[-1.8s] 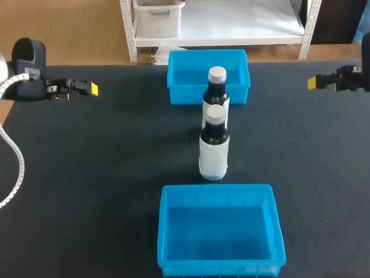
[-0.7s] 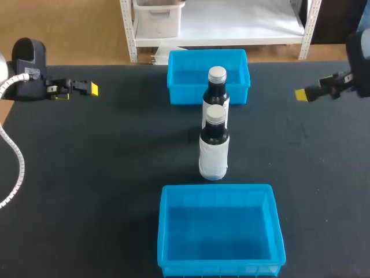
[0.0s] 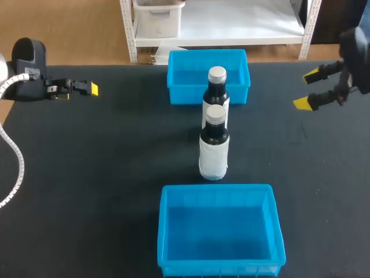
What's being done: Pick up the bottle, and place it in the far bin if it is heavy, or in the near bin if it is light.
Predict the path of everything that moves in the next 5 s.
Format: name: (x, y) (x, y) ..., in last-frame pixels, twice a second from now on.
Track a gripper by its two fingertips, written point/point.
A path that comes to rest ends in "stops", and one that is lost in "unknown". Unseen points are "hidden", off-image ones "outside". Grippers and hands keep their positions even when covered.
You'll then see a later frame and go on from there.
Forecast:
dark bottle with white label and cap: (214, 143) (214, 143) (214, 143) (214, 143) (214, 143) (214, 143) (214, 143) (214, 143) (214, 142) (213, 137) (212, 133)
robot's right gripper: (296, 104)/(305, 81) (282, 123)/(282, 95) (246, 136)/(245, 106) (228, 143)/(226, 114) (218, 144)/(216, 115) (212, 144)/(211, 116) (209, 144)/(208, 116) (208, 139)/(207, 118) (207, 134)/(207, 121) (207, 132)/(207, 119) (208, 115)/(208, 101)

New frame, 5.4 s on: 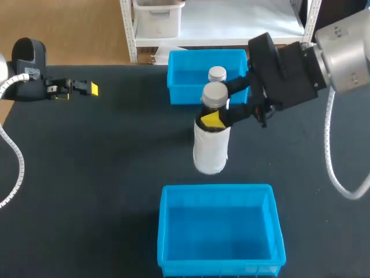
dark bottle with white label and cap: (212, 129) (204, 161) (197, 191) (191, 199) (191, 201) stops
robot's right gripper: (203, 120)/(203, 103) (196, 158)/(197, 140) (187, 183)/(188, 164) (181, 192)/(181, 174) (182, 195)/(181, 177) (183, 200)/(181, 175) (213, 184)/(214, 149) (259, 136)/(262, 105) (255, 109)/(259, 82) (241, 96)/(241, 71) (226, 99)/(225, 75)

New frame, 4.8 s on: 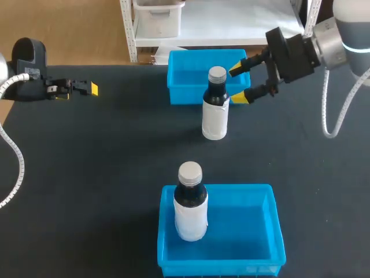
dark bottle with white label and cap: (216, 104) (216, 104) (216, 104) (216, 104) (216, 104) (217, 97) (218, 82) (219, 67) (220, 52) (215, 40) (200, 38)
robot's right gripper: (232, 99)/(231, 75) (219, 100)/(218, 76) (213, 99)/(212, 76) (212, 96)/(211, 78) (210, 94)/(210, 82) (211, 92)/(211, 80) (213, 74)/(212, 62) (216, 51)/(215, 39) (219, 40)/(218, 27) (209, 27)/(209, 15) (192, 26)/(193, 15)

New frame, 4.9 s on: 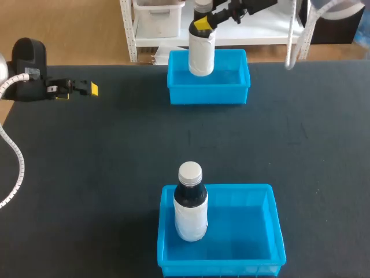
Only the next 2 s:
dark bottle with white label and cap: (202, 37) (192, 41) (190, 51) (189, 59) (189, 61)
robot's right gripper: (196, 25)/(196, 14) (185, 30)/(186, 20) (183, 41)/(185, 31) (181, 49)/(183, 40) (183, 52)/(184, 42)

